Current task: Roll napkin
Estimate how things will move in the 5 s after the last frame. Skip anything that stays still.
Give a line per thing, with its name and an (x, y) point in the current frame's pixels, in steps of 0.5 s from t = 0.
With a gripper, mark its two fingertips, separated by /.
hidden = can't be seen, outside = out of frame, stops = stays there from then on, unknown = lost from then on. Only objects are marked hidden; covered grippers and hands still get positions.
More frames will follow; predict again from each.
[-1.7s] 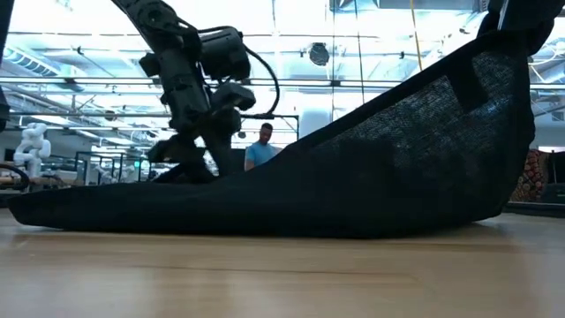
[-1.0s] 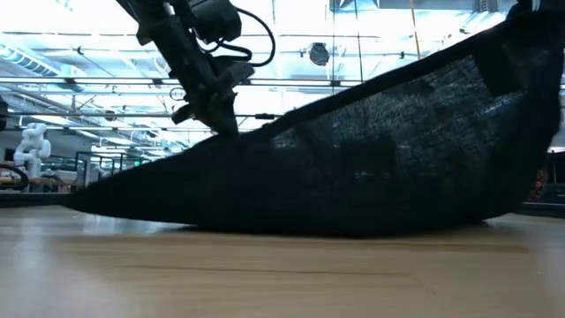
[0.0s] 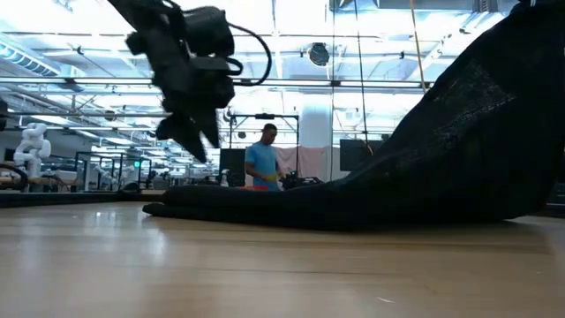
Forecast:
black cloth napkin: (415, 172) (412, 176) (408, 179) (393, 181) (348, 189) (300, 211) (282, 227) (290, 234) stops
robot's left gripper: (202, 162)/(214, 148) (167, 167)/(186, 160) (181, 187)/(192, 181) (150, 128)/(151, 128) (51, 117)/(50, 117) (39, 108)/(39, 108) (52, 133)/(53, 129) (23, 129)/(19, 78) outside/(7, 170) outside/(27, 158) (12, 221)/(53, 179)
robot's right gripper: (549, 24)/(549, 24) (541, 31)/(541, 31) (532, 50)/(532, 50) (528, 57)/(528, 57) outside outside outside outside outside outside outside

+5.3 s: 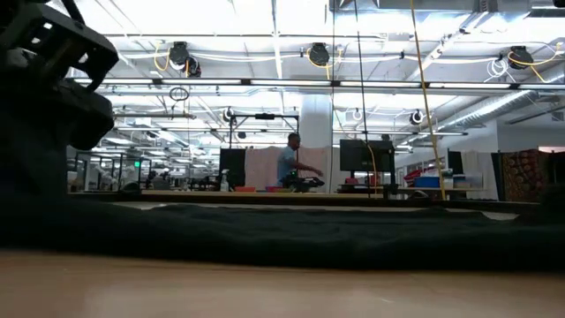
black cloth napkin: (291, 235) (291, 196) (291, 156) (293, 161) (299, 148) (299, 170) (299, 184) (307, 181) (312, 163) (322, 177) (327, 188)
robot's left gripper: (45, 225)/(59, 211) (45, 35)/(45, 34) outside (142, 78)/(142, 78) (147, 22)/(147, 22) (151, 85)/(151, 85) (167, 112)/(167, 112) (173, 93)/(173, 93) (165, 71)/(165, 71) (171, 114)/(171, 114) (180, 140)/(181, 139)
robot's right gripper: outside outside outside outside outside (524, 131)/(524, 131) (504, 162)/(504, 162) (549, 140)/(549, 140) outside (535, 119)/(535, 119) (526, 145)/(526, 145)

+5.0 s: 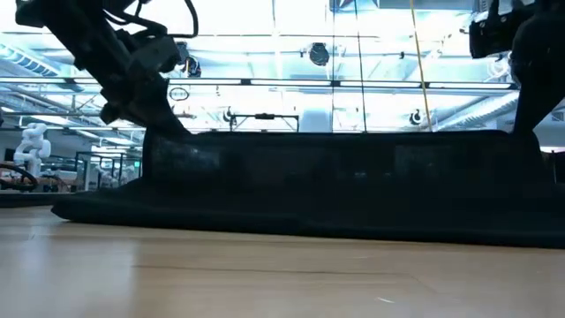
black cloth napkin: (327, 188) (300, 214) (300, 214) (300, 214) (300, 215) (300, 215) (300, 210) (314, 201) (331, 208) (352, 219) (354, 220)
robot's left gripper: (180, 140)/(181, 139) (194, 167)/(195, 167) (198, 173)/(198, 173) (200, 174)/(200, 173) (200, 174)/(200, 173) (199, 174)/(200, 173) (203, 155)/(203, 155) (206, 139)/(206, 138) (207, 155)/(208, 155) (214, 160)/(218, 157) (196, 156)/(203, 152)
robot's right gripper: (526, 145)/(526, 145) (515, 152)/(518, 150) (458, 154)/(483, 161) (439, 179)/(458, 186) (452, 212)/(465, 215) (463, 219)/(466, 220) (478, 187)/(478, 187) (509, 174)/(509, 174) (531, 173)/(531, 173) (539, 175)/(539, 175) (547, 175)/(548, 175)

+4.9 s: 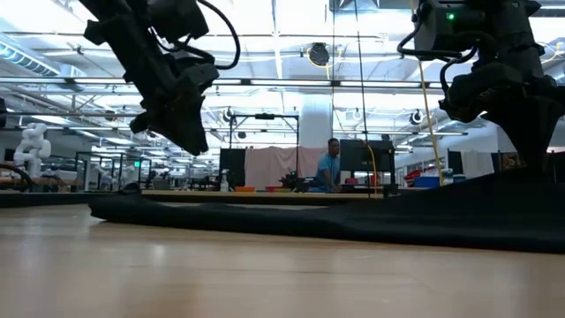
black cloth napkin: (355, 220) (350, 222) (344, 223) (344, 223) (346, 224) (340, 221) (322, 221) stops
robot's left gripper: (198, 154)/(205, 150) (195, 158)/(202, 153) (200, 142)/(206, 136) (211, 181)/(214, 176) (201, 226)/(201, 225) (199, 194)/(199, 193) (195, 142)/(194, 136) (140, 190)/(122, 187) (134, 205)/(117, 201) (148, 148)/(148, 138) (144, 138)/(136, 134)
robot's right gripper: (544, 175)/(544, 175) (549, 172)/(562, 172) (548, 181)/outside (542, 235)/outside (534, 228)/(555, 229) (479, 183)/(502, 191) (414, 123)/(423, 149) (453, 125)/(450, 152) (530, 195)/(495, 215) outside/(530, 235) (534, 204)/(494, 219)

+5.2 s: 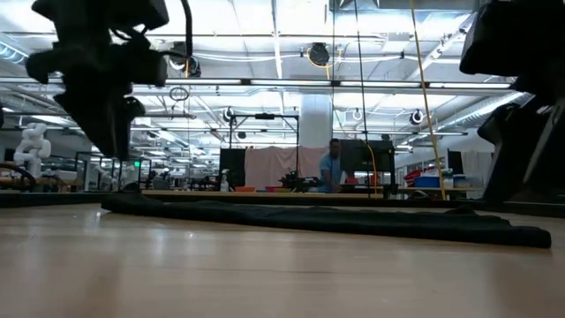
black cloth napkin: (322, 221) (322, 221) (327, 222) (331, 223) (333, 223) (330, 224) (316, 224) (306, 224) (298, 224) (290, 222) (287, 204)
robot's left gripper: (124, 160)/(111, 156) (118, 174)/(106, 176) (116, 175)/(103, 175) (123, 184)/(97, 185) (124, 202)/(96, 208) (110, 218)/(108, 219) (77, 218)/(77, 218) (58, 218)/(58, 218) (38, 216)/(38, 216) (28, 215)/(27, 215) outside
robot's right gripper: (529, 212)/(489, 218) (507, 252)/(475, 246) (522, 265)/(504, 260) (551, 274)/(549, 274) (560, 277)/(557, 277) outside outside outside outside outside outside

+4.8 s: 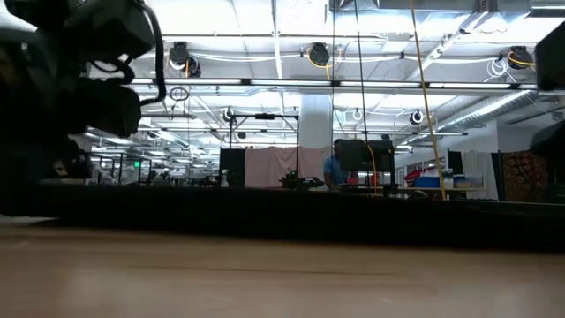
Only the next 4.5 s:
black cloth napkin: (287, 215) (287, 184) (287, 156) (289, 170) (294, 180) (308, 158) (323, 143) (336, 152) (355, 151) (366, 141)
robot's left gripper: (3, 200)/(2, 199) outside (47, 90)/(47, 88) (14, 68)/(14, 66) (40, 78)/(40, 76) (94, 126)/(93, 124) (78, 85)/(77, 83) (83, 92)/(82, 91) (150, 126)/(150, 125) (165, 121)/(165, 120)

